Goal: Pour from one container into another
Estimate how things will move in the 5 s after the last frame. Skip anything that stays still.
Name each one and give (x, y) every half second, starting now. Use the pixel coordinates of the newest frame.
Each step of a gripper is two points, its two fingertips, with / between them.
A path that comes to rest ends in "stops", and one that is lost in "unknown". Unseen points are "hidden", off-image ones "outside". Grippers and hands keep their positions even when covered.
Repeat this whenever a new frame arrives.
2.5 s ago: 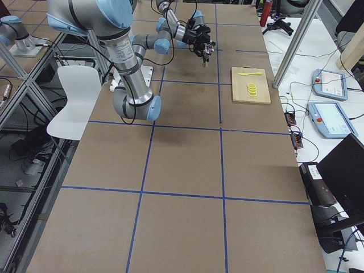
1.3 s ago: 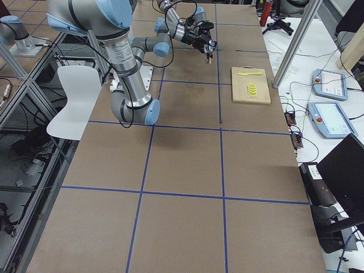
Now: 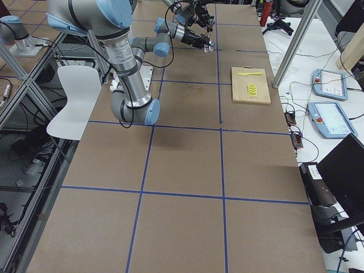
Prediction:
steel jigger: (209, 30) (208, 16) (207, 10) (207, 8) (207, 7) (207, 7) (207, 8) (205, 11) (204, 13) (203, 16) (203, 19)
robot's left gripper: (209, 35)/(207, 35) (207, 20)/(206, 20) (210, 10)/(209, 11) (210, 10)/(209, 10) (208, 11)/(207, 10) (208, 11)/(207, 11) (207, 12)/(206, 13) (204, 20)/(203, 21) (203, 22)/(202, 23) (203, 20)/(202, 22) (202, 23)/(201, 25)

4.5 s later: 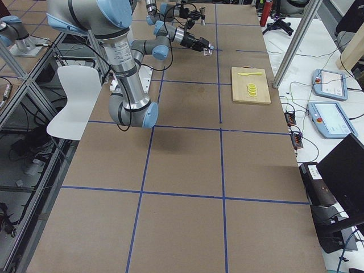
steel jigger: (203, 16) (203, 19) (202, 21) (202, 23) (200, 26) (198, 31) (197, 34) (196, 37) (195, 39) stops
robot's left gripper: (203, 20)/(202, 22) (201, 23)/(201, 25) (201, 27)/(201, 28) (202, 26)/(201, 27) (200, 30)/(200, 31) (198, 35)/(198, 36) (197, 38)/(196, 40) (196, 41)/(195, 42) (196, 42)/(195, 44) stops

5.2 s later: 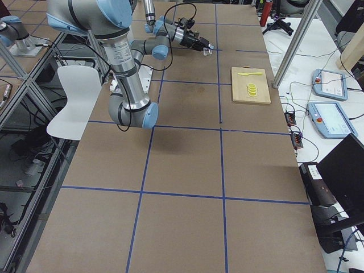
robot's left gripper: (195, 44)/(195, 45) (195, 44)/(195, 45) (195, 44)/(195, 45) (195, 44)/(194, 45) (195, 44)/(194, 45) (195, 44)/(194, 46) (195, 44)/(193, 46) (195, 40)/(192, 46) (196, 35)/(193, 41) (196, 30)/(193, 36) (201, 23)/(196, 30)

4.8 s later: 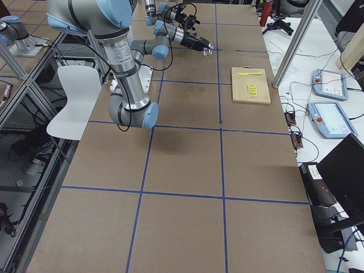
small clear glass cup: (208, 51) (208, 51) (208, 51) (208, 51) (208, 51) (207, 50) (207, 50) (207, 52) (206, 59) (204, 72) (203, 88)
robot's left gripper: (198, 27)/(193, 33) (208, 18)/(202, 26) (217, 7)/(211, 15) (219, 1)/(215, 9) (210, 6)/(208, 11) outside/(205, 3) outside/(204, 0) stops
robot's right gripper: (211, 51)/(214, 49) (211, 51)/(214, 49) (211, 51)/(214, 49) (211, 51)/(214, 49) (211, 50)/(214, 48) (211, 50)/(214, 48) (211, 50)/(214, 48) (211, 52)/(214, 51) (210, 57)/(212, 58) (208, 70)/(210, 73) (207, 87)/(208, 91)

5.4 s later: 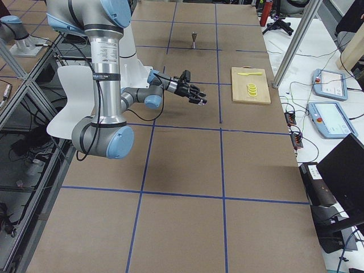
small clear glass cup: (201, 100) (199, 110) (197, 116) (195, 121) (194, 126) stops
robot's right gripper: (206, 98)/(207, 103) (204, 108)/(204, 113) (202, 114)/(201, 120) (200, 122)/(200, 128) (199, 123)/(199, 130) (199, 124)/(199, 130) (199, 123)/(198, 130) (198, 120)/(197, 131) (199, 113)/(199, 124) (207, 112)/(207, 122) (215, 122)/(219, 132)

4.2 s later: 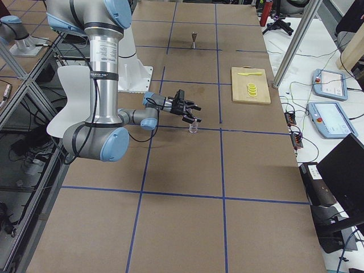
robot's right gripper: (202, 110)/(202, 121) (212, 115)/(213, 125) (218, 131)/(223, 141) (220, 148)/(229, 160) (214, 162)/(223, 178) (199, 169)/(202, 189) (189, 176)/(190, 196) stops

